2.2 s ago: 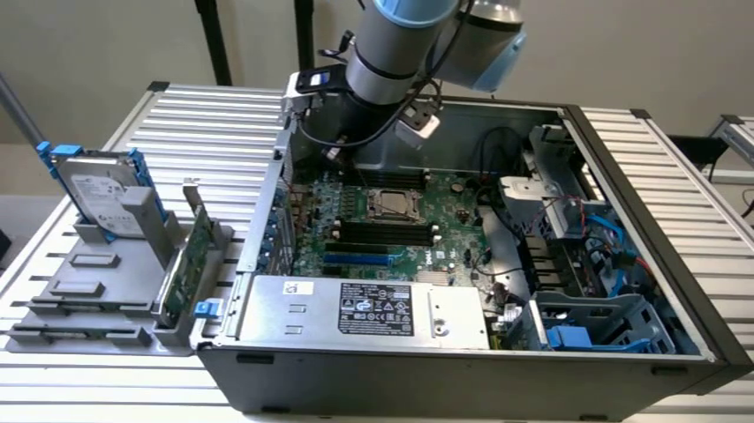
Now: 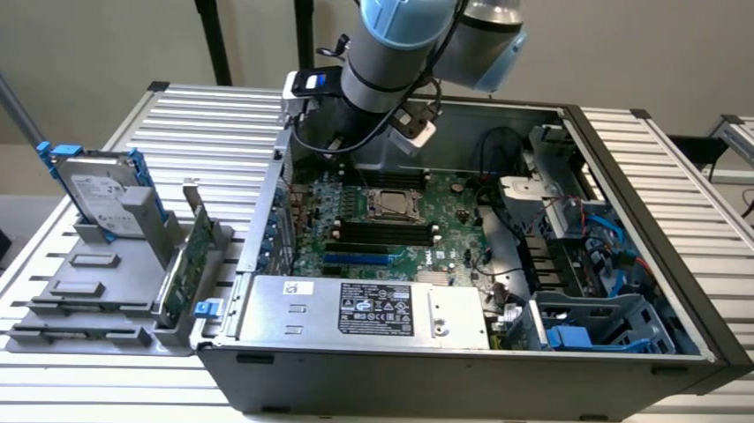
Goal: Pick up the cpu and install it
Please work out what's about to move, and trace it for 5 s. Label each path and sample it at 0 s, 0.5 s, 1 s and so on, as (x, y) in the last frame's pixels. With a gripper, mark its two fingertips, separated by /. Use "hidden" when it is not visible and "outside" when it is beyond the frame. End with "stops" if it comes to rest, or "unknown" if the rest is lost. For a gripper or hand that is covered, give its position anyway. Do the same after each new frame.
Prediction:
metal CPU socket lever: (360, 175) (365, 175) (369, 176) (374, 176) (378, 176) (379, 177) (380, 178) stops
gripper: (344, 160)/(345, 160) (348, 159)/(349, 159) (352, 158)/(353, 157) (359, 159)/(359, 158) (373, 160)/(373, 160) (380, 162)/(380, 161) (380, 163)/(380, 163) (379, 167)/(379, 167) (377, 171)/(378, 171) (377, 175)/(377, 175) (376, 177)/(377, 177)

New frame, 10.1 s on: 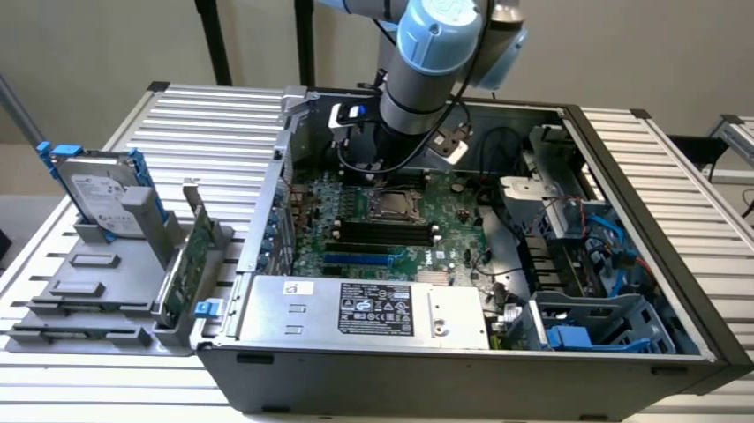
gripper: (385, 185)/(385, 185) (387, 186)/(387, 186) (390, 186)/(390, 186) (393, 187)/(393, 187) (396, 187)/(397, 187) (399, 187)/(399, 187) stops

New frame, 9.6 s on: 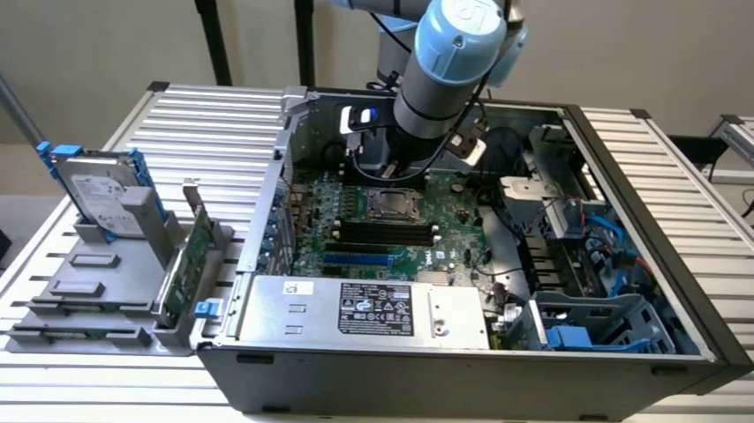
gripper: (397, 179)/(397, 179) (396, 179)/(396, 179) (393, 181)/(393, 181) (386, 182)/(386, 181) (386, 182)/(386, 182) (386, 182)/(386, 182) (384, 185)/(384, 185) (382, 189)/(382, 188) (380, 193)/(380, 192) (379, 196)/(379, 196) (378, 199)/(378, 199)

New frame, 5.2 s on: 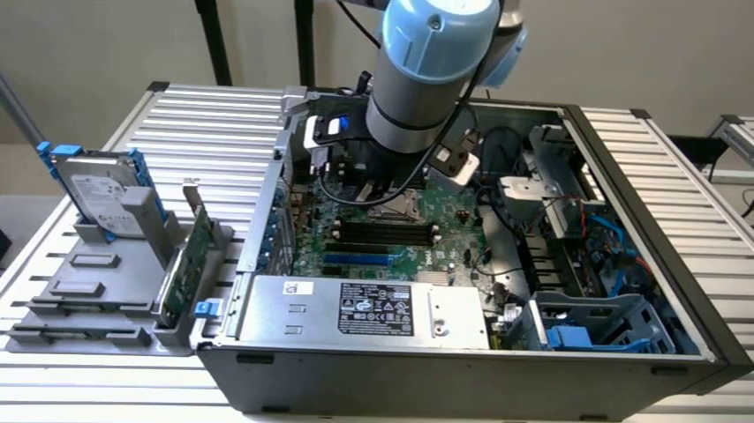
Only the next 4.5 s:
gripper: (377, 200)/(378, 199) (374, 203)/(374, 203) (371, 205)/(371, 205) (367, 208)/(367, 208) (365, 211)/(365, 211) (364, 215)/(364, 214) stops

